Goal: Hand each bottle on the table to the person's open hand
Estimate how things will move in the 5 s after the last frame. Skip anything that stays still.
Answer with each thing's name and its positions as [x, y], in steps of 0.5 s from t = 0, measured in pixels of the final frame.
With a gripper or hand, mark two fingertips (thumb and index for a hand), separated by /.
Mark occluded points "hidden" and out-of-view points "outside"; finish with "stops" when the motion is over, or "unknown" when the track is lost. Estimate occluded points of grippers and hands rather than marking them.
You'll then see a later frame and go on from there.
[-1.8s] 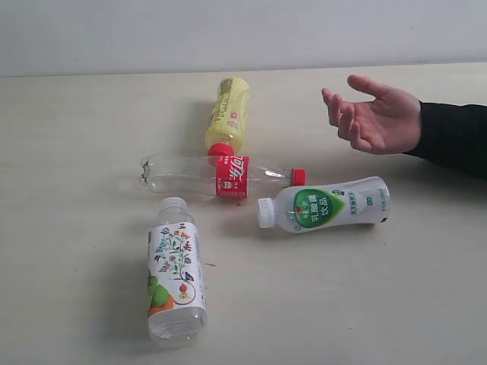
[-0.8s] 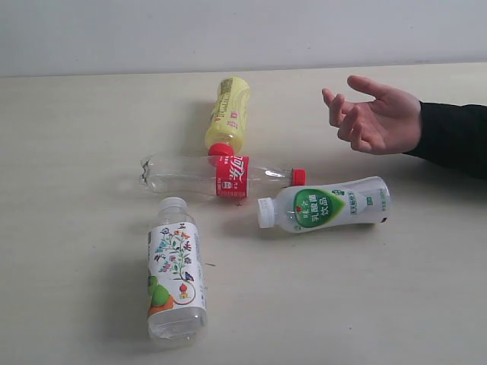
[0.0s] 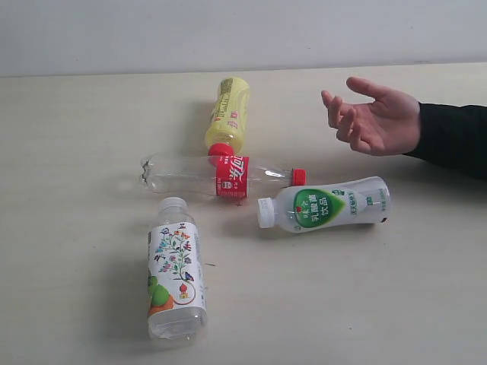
clear bottle with fruit label: [176, 272] [176, 272] [176, 272] [176, 272] [176, 272] [176, 272] [176, 272] [179, 272] [161, 247] [250, 161] [373, 123]
person's hand: [348, 81]/[323, 92] [352, 75]/[310, 107] [353, 74]/[308, 113] [354, 73]/[307, 115] [355, 74]/[308, 116] [357, 75]/[309, 115] [358, 75]/[311, 114] [358, 75]/[311, 114] [358, 74]/[312, 114] [358, 73]/[312, 114] [361, 76]/[313, 115]
robot's right gripper: outside outside outside [381, 96]/[382, 96] [263, 148]/[273, 143] [180, 194]/[219, 180] [139, 243]/[201, 216] [144, 277]/[201, 250] [136, 265]/[183, 241] [139, 155]/[193, 126] [359, 114]/[407, 105]

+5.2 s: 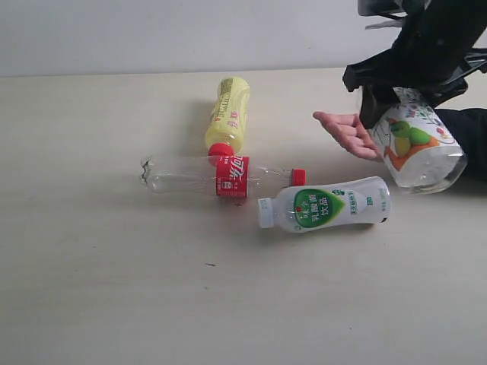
clear bottle with fruit label: [408, 130] [390, 117] [390, 125] [386, 127] [382, 127] [381, 125] [382, 120] [400, 116] hidden hidden hidden
person's hand: [364, 78]/[314, 115] [369, 82]/[318, 117] [372, 87]/[320, 122] [372, 87]/[319, 120] [371, 85]/[318, 116] [371, 83]/[320, 107] [370, 73]/[325, 99] [373, 63]/[340, 87] outside outside outside
robot's right gripper: [364, 125]/[408, 118] [348, 118]/[390, 112] [351, 123]/[391, 114] [349, 134]/[389, 125] [340, 135]/[398, 122] [344, 84]/[410, 71] [383, 23]/[418, 18] [468, 15]/[469, 15] outside outside outside

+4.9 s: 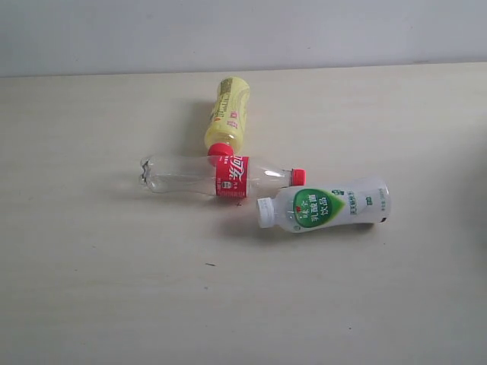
person's hand: outside outside outside outside outside outside [425, 0]/[381, 6] [358, 64]/[312, 90] [356, 66]/[309, 98] stops
robot's right gripper: outside outside outside outside outside outside [432, 74]/[432, 74] [348, 145]/[356, 113] [342, 160]/[351, 116] [330, 166]/[339, 120] [309, 190]/[321, 144]

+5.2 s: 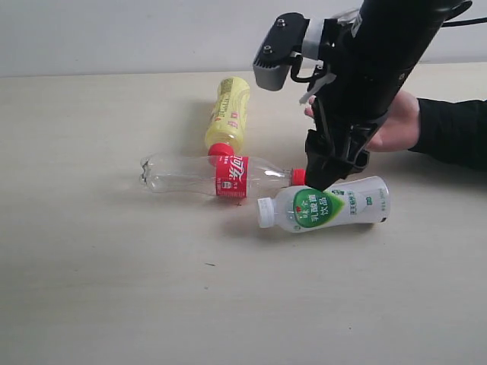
white bottle with green label: [326, 205] [326, 205] [326, 205] [326, 205] [326, 205] [326, 206] [327, 209] [344, 214] [384, 169] [400, 100] [381, 118]
person's hand: [354, 68]/[310, 100] [355, 68]/[310, 100] [355, 69]/[311, 102] [354, 70]/[311, 103] [354, 70]/[311, 104] [354, 71]/[310, 104] [354, 71]/[310, 105] [354, 72]/[310, 107] [355, 73]/[309, 110] [357, 75]/[310, 113] [359, 77]/[313, 112]
robot's right gripper: [313, 188]/[324, 142] [335, 202]/[338, 154] [340, 207]/[340, 159] [338, 222]/[336, 176] [336, 221]/[335, 176] [333, 221]/[332, 176] [330, 234]/[328, 190] [343, 252]/[341, 216] [380, 227]/[385, 186] [378, 111]/[418, 90] [356, 139]/[392, 126]

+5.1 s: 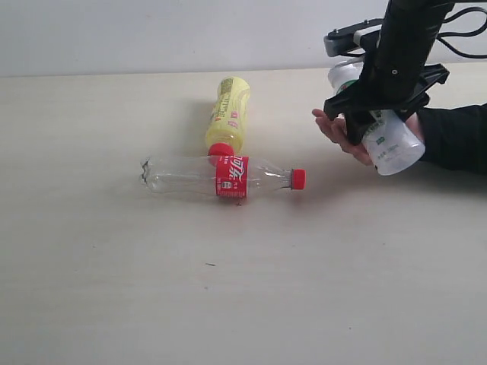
white bottle with green label: [377, 122] [377, 125] [378, 125] [380, 120] [384, 113] [440, 57] [473, 23] hidden hidden hidden hidden
person's hand: [360, 77]/[314, 112] [362, 78]/[319, 105] [363, 78]/[320, 103] [366, 74]/[323, 98] [371, 66]/[328, 89] [426, 25]/[387, 42] [460, 0]/[423, 14] outside outside outside outside
robot's right gripper: [353, 142]/[389, 130] [351, 146]/[387, 134] [344, 146]/[393, 129] [353, 98]/[411, 79] [404, 36]/[463, 19] outside outside outside outside stops

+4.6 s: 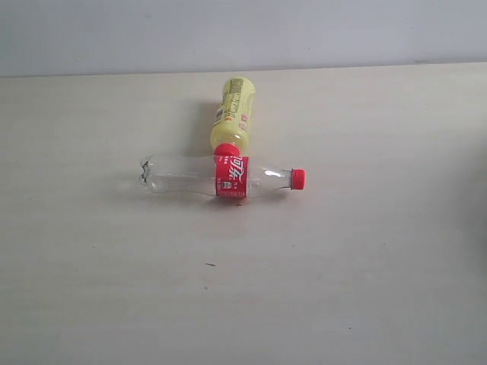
clear cola bottle with red label: [221, 176] [221, 176] [221, 176] [221, 176] [221, 176] [221, 176] [221, 176] [221, 176] [221, 176] [221, 176] [219, 186]
person's hand: outside outside [433, 4]/[377, 28] [370, 51]/[328, 73] [368, 54]/[327, 75] [368, 57]/[328, 76] [366, 58]/[327, 78] [365, 60]/[327, 79] stops
robot's left gripper: outside outside outside outside outside outside [89, 56]/[89, 56] [169, 141]/[168, 142] [212, 134]/[205, 177] [213, 155]/[205, 198] [211, 171]/[203, 213]

